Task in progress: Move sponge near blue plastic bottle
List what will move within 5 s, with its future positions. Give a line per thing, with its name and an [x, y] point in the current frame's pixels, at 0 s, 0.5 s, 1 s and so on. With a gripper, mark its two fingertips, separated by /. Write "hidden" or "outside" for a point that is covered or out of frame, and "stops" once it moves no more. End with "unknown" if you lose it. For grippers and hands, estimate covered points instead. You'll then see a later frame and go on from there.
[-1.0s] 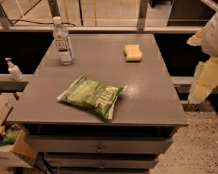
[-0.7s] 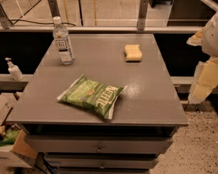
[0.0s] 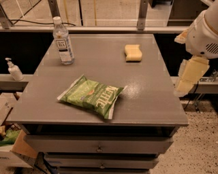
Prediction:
yellow sponge: [133, 53] [133, 53] [133, 53] [133, 53] [133, 53] [133, 53] [133, 52] [133, 51] [133, 50] [130, 50] [123, 49]
robot gripper: [178, 95]/[175, 40] [164, 85]/[165, 36] [153, 73]/[159, 31] [148, 68]/[157, 31] [142, 65]/[153, 33] [139, 65]/[151, 37] [137, 63]/[148, 41] [136, 61]/[143, 47] [135, 58]/[138, 52] [133, 58]/[135, 51] [127, 57]/[129, 50]

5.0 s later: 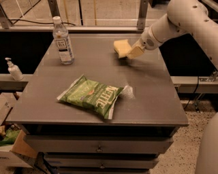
yellow sponge: [123, 49] [112, 50] [104, 51] [97, 52] [93, 53] [90, 54] [87, 59] [83, 60] [80, 60] stops
robot gripper: [127, 57]/[129, 50] [117, 58]/[119, 50] [110, 58]/[112, 51] [103, 59]/[105, 52] [99, 60]/[100, 53] [96, 63]/[98, 55] [92, 67]/[94, 59] [88, 68]/[90, 61] [85, 69]/[87, 61] [84, 68]/[87, 60] [85, 69]/[90, 55]

